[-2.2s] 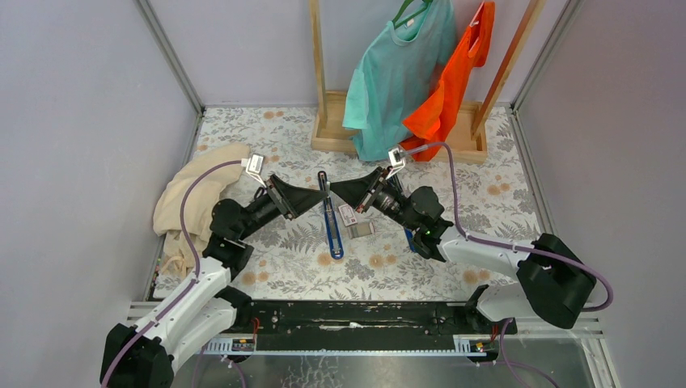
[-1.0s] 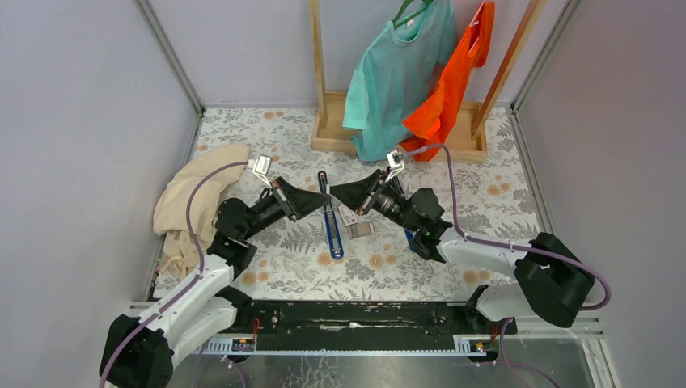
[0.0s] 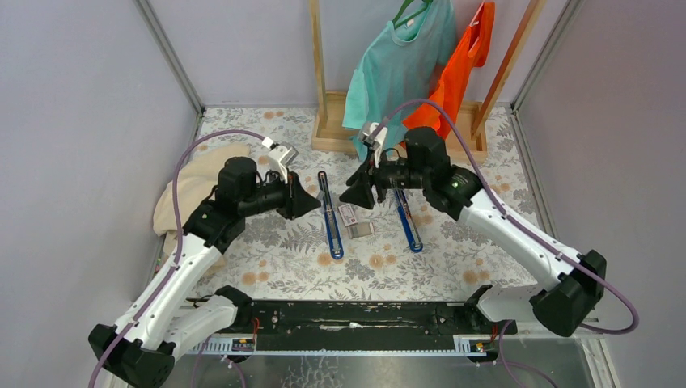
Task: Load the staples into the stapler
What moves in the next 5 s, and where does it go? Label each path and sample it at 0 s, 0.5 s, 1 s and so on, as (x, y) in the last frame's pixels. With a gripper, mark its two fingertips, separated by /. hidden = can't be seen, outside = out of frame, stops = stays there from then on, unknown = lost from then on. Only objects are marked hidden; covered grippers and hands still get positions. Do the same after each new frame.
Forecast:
strip of staples: (322, 199) (330, 204) (333, 209) (333, 210) hidden hidden hidden hidden hidden hidden hidden
robot's left gripper: (319, 201)/(321, 202) (327, 207)/(329, 209) (331, 209)/(333, 212) (332, 210)/(334, 213) (332, 212)/(334, 214) (316, 204)/(329, 217) (267, 185)/(297, 190) (240, 183)/(273, 181) (233, 184)/(266, 178) stops
robot's right gripper: (340, 197)/(346, 183) (339, 214)/(339, 190) (335, 214)/(332, 194) (334, 211)/(332, 200) (335, 210)/(334, 206) (336, 211)/(336, 208) (326, 208)/(328, 205) (330, 219)/(333, 217) (331, 222)/(334, 221) (333, 227)/(337, 226) (334, 227)/(337, 226)

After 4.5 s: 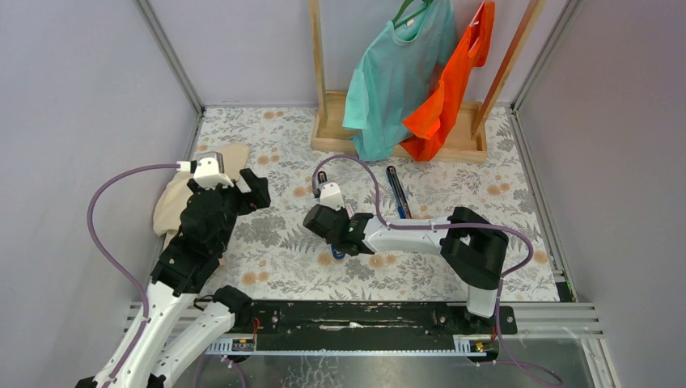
robot's left gripper: (232, 184)/(265, 178) (232, 184)/(265, 178) (232, 184)/(265, 178) (232, 184)/(265, 178) (251, 187)/(282, 181) (276, 206)/(301, 194) (294, 209)/(313, 193) (309, 207)/(322, 192) (318, 201)/(324, 192) (318, 190)/(324, 184) (314, 194)/(326, 190)
robot's right gripper: (333, 227)/(337, 226) (334, 227)/(337, 226) (334, 227)/(339, 226) (334, 230)/(346, 227) (332, 235)/(349, 228) (331, 241)/(344, 234) (337, 241)/(340, 239) stops

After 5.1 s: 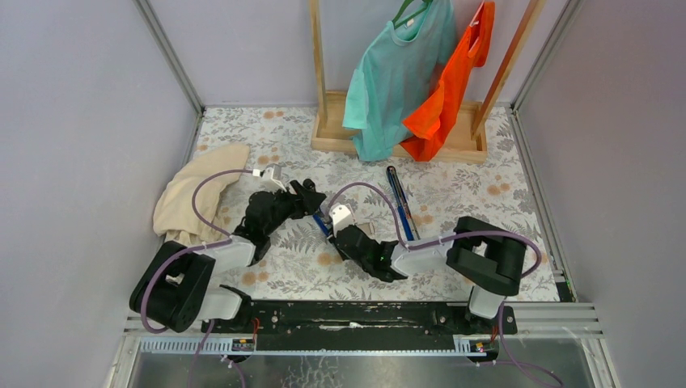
blue stapler: (325, 223) (323, 226) (323, 224) (324, 222) (324, 221) (324, 221) (324, 221) (322, 221) (317, 219) (311, 214) hidden
robot's left gripper: (311, 196)/(325, 193) (308, 205)/(325, 201) (310, 215)/(329, 210) (310, 229)/(328, 221) (310, 233)/(326, 223) (301, 231)/(318, 219) (286, 222)/(305, 209) (281, 229)/(303, 216) (281, 230)/(303, 217) (281, 231)/(303, 218) (275, 229)/(296, 215)
robot's right gripper: (335, 238)/(338, 235) (330, 234)/(333, 232) (326, 230)/(329, 227) (326, 228)/(329, 225) (326, 227)/(329, 225) (329, 234)/(340, 226) (322, 223)/(336, 212) (328, 231)/(338, 222) (328, 232)/(335, 226) (319, 226)/(326, 221) (305, 215)/(312, 210)

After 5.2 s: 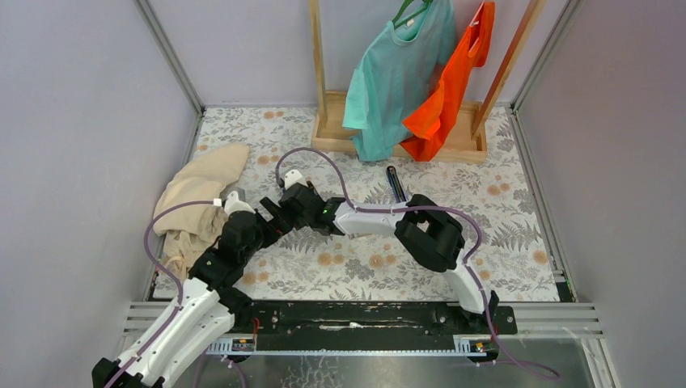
blue stapler: (404, 209) (404, 209) (404, 209) (404, 209) (396, 210) (385, 213) (380, 215) stops
robot's left gripper: (274, 228)/(295, 214) (281, 214)/(302, 202) (307, 213)/(327, 204) (326, 216)/(345, 207) (340, 206)/(358, 198) (351, 200)/(368, 191) (360, 202)/(375, 191) (361, 200)/(374, 187) (362, 194)/(370, 186) (363, 182)/(374, 179) (368, 184)/(381, 186)
robot's right gripper: (297, 215)/(311, 205) (322, 208)/(342, 196) (385, 216)/(408, 209) (404, 217)/(420, 215) (404, 224)/(409, 223) (389, 229)/(393, 227) (383, 228)/(387, 226) (378, 229)/(382, 227) (377, 229)/(381, 227) (377, 228)/(381, 226) (378, 222)/(382, 221)

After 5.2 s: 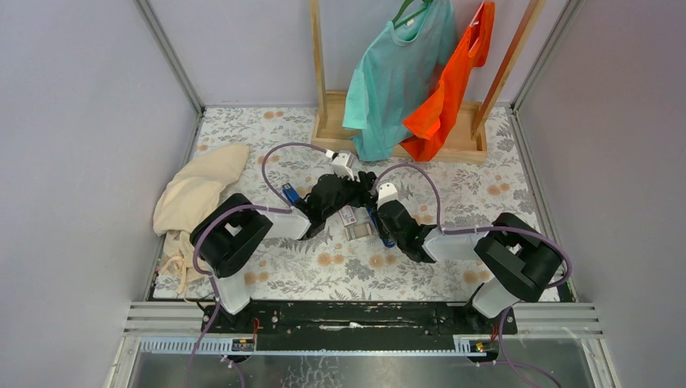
blue stapler: (377, 214) (377, 212) (374, 209) (371, 206) (369, 204) (367, 204) (366, 204) (363, 202) (363, 198) (392, 209) (400, 210)
robot's left gripper: (367, 185)/(381, 187) (362, 182)/(381, 185) (358, 190)/(377, 194) (353, 195)/(374, 200) (348, 200)/(371, 204) (339, 194)/(363, 195) (295, 197)/(323, 191) (266, 189)/(298, 187) (253, 191)/(285, 187) (236, 191)/(268, 185) (206, 197)/(238, 189)
robot's right gripper: (377, 219)/(381, 217) (377, 216)/(380, 214) (373, 215)/(377, 213) (370, 212)/(376, 209) (368, 214)/(376, 210) (366, 212)/(381, 204) (363, 207)/(378, 200) (367, 209)/(374, 205) (366, 207)/(374, 204) (399, 219)/(411, 217) (425, 195)/(458, 197)

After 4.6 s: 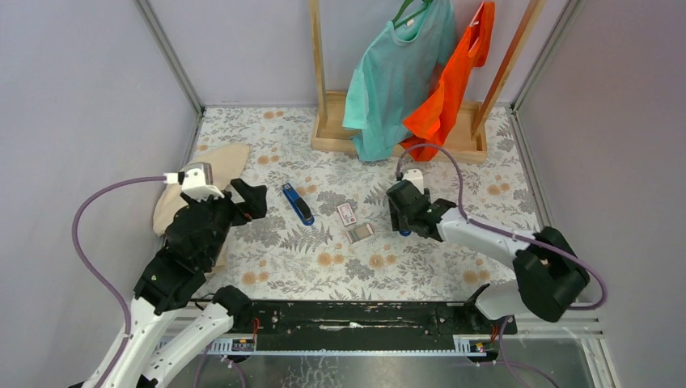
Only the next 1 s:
robot's left gripper: (232, 192)/(264, 186) (197, 200)/(229, 191) (201, 212)/(231, 200)
robot's right gripper: (399, 220)/(418, 217) (447, 195)/(481, 199) (479, 206)/(511, 214)

